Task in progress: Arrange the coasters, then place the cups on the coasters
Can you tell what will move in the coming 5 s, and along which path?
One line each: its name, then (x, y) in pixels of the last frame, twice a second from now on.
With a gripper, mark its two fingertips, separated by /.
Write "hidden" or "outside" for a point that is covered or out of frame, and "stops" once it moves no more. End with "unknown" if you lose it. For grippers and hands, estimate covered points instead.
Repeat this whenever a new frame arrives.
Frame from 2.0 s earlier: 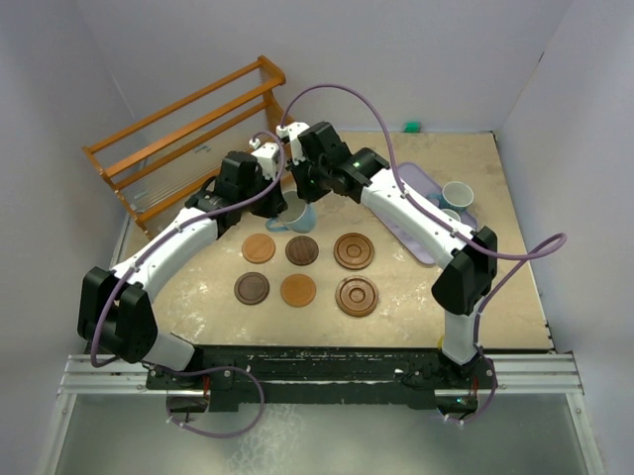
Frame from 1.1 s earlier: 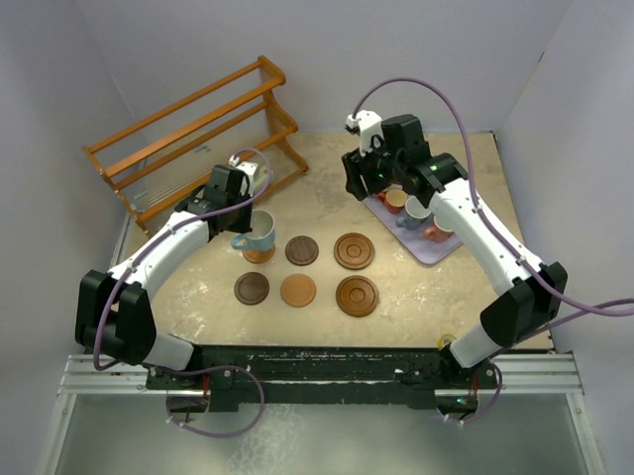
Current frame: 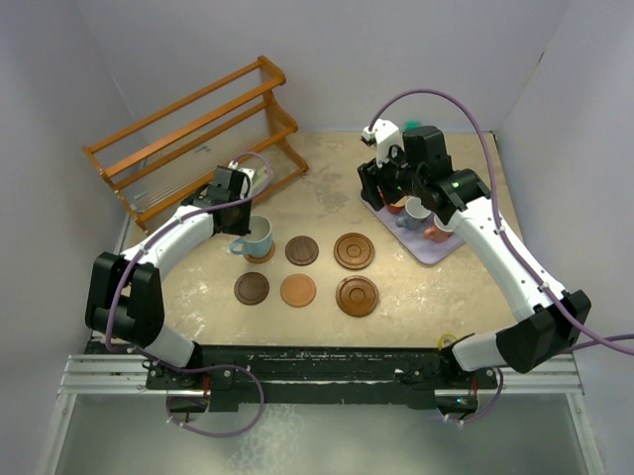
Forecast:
large teal blue mug: hidden hidden hidden (454, 198) (454, 198) (454, 198) (453, 185) (452, 168) (408, 167) (365, 179) (321, 192)
robot's left gripper: (244, 230)/(246, 230) (243, 228)/(247, 229) (239, 222)/(251, 224) (235, 204)/(254, 210) (238, 203)/(257, 210) (238, 203)/(257, 210) (238, 203)/(257, 210) (235, 201)/(257, 210) (244, 189)/(266, 204) (280, 195)/(293, 222) (287, 193)/(300, 219)
robot's right gripper: (363, 194)/(381, 180) (366, 194)/(384, 180) (401, 187)/(422, 177) (463, 187)/(486, 185) (466, 195)/(481, 196) (466, 201)/(471, 202) (470, 193)/(472, 194) (472, 170)/(474, 170) (402, 160)/(404, 160) (343, 181)/(345, 180) (327, 185)/(329, 184)

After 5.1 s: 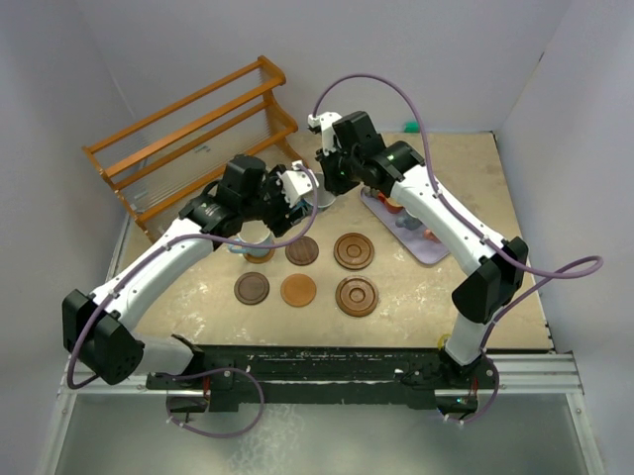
large teal blue mug: (316, 193) (316, 194) (314, 203) (308, 227) (281, 247) (261, 264) (257, 272) (256, 272) (253, 274) stops
robot's left gripper: (288, 195)/(301, 219) (292, 200)/(302, 216) (300, 207)/(302, 211) (294, 229)/(295, 233) (260, 250)/(262, 255) (246, 276)/(247, 280) (244, 281)/(245, 285) (244, 279)/(246, 283) (241, 282)/(242, 287) (236, 285)/(238, 292) (233, 288)/(235, 296)
robot's right gripper: (327, 186)/(328, 185) (326, 188)/(327, 187) (326, 188)/(328, 187) (314, 208)/(325, 199) (340, 219)/(353, 201) (361, 239)/(373, 222) stops

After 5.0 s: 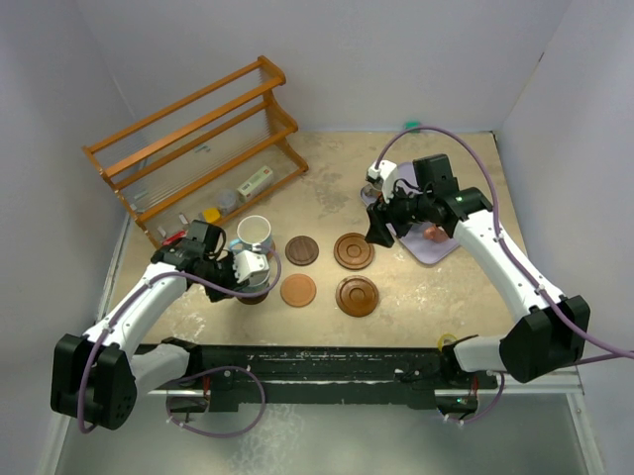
grey-blue cup: hidden hidden hidden hidden (415, 213) (415, 213) (415, 213) (415, 213) (415, 215) (415, 212) (407, 201)
robot's left gripper: (233, 288)/(235, 296) (230, 288)/(232, 299) (224, 291)/(227, 304) (218, 292)/(221, 307) (215, 267)/(220, 284) (219, 233)/(230, 249) (221, 223)/(235, 240) (222, 221)/(236, 237) (222, 221)/(236, 237) (218, 216)/(234, 232) (200, 205)/(227, 224)
robot's right gripper: (366, 238)/(378, 221) (366, 239)/(378, 222) (367, 239)/(378, 222) (385, 223)/(403, 210) (414, 199)/(435, 189) (424, 197)/(444, 189) (422, 205)/(434, 200) (424, 210)/(429, 208) (425, 209)/(426, 209) (426, 207)/(427, 206) (422, 189)/(424, 188)

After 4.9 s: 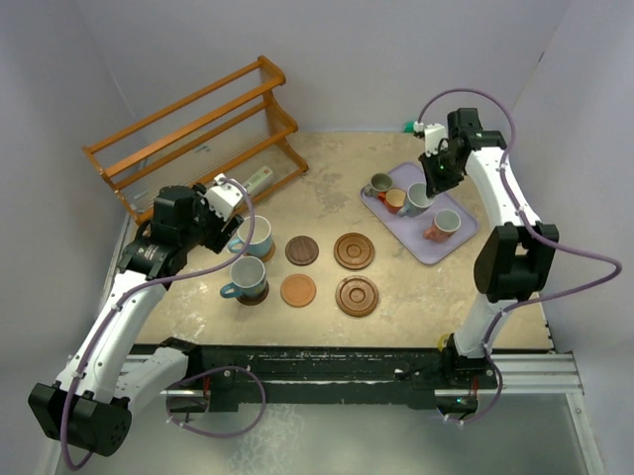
grey-blue cup: (417, 200) (373, 204) (330, 223) (303, 239) stops
robot's left gripper: (207, 210)/(229, 228) (188, 195)/(221, 215) (173, 196)/(213, 211) (150, 197)/(193, 203) (147, 198)/(190, 204) (147, 198)/(190, 204) (147, 198)/(190, 204) (147, 198)/(190, 204) (148, 198)/(191, 204) (165, 197)/(206, 208) (177, 199)/(216, 213)
robot's right gripper: (427, 195)/(429, 194) (387, 192)/(388, 191) (339, 209)/(340, 207) (311, 227)/(312, 226) (307, 226)/(308, 225) (307, 231)/(308, 230) (309, 233)/(310, 232) (309, 233)/(313, 229) (313, 223)/(330, 208) (370, 206)/(392, 193) (428, 202)/(452, 194)

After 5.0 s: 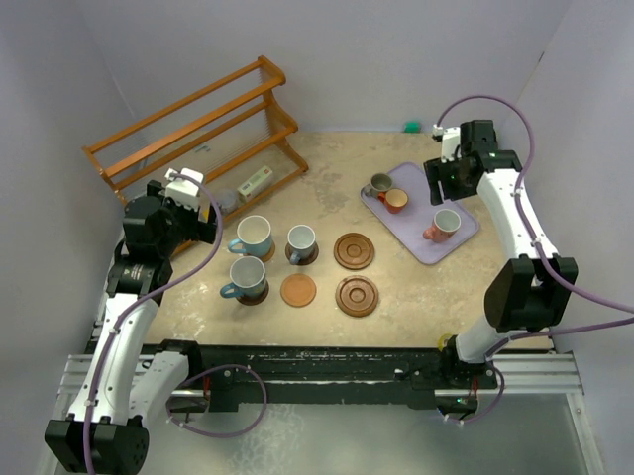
pink cup: (443, 226) (443, 226) (443, 226) (440, 226) (440, 223) (414, 219) (371, 238) (324, 260) (295, 274) (295, 279) (295, 283)
robot's left gripper: (178, 199)/(217, 213) (182, 202)/(220, 217) (183, 202)/(221, 218) (183, 202)/(221, 218) (183, 202)/(221, 218) (181, 202)/(219, 217) (181, 197)/(218, 211) (173, 195)/(211, 208) (167, 193)/(207, 204) stops
robot's right gripper: (433, 201)/(456, 195) (451, 213)/(469, 209) (451, 219)/(458, 218) (453, 220)/(455, 220) (454, 219)/(455, 218) (426, 212)/(427, 212) (370, 235)/(371, 235) (322, 261)/(323, 260) (309, 266)/(309, 266) (307, 270)/(308, 269) (307, 272)/(308, 272)

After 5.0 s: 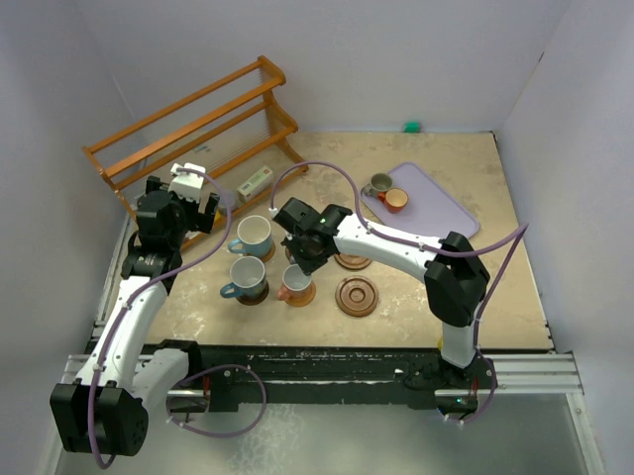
robot's left gripper: (167, 193)/(207, 204) (167, 193)/(207, 204) (167, 193)/(207, 204) (167, 193)/(207, 204) (166, 192)/(206, 203) (172, 196)/(211, 209) (181, 200)/(218, 212) (182, 197)/(220, 211) stops
robot's right gripper: (307, 272)/(308, 272) (304, 276)/(308, 273) (300, 279)/(314, 270) (302, 247)/(331, 222) (349, 212)/(381, 192) (376, 192)/(409, 178) (393, 189)/(424, 179) (398, 194)/(421, 189) (399, 200)/(412, 197) (403, 201)/(408, 200) (404, 201)/(406, 200)

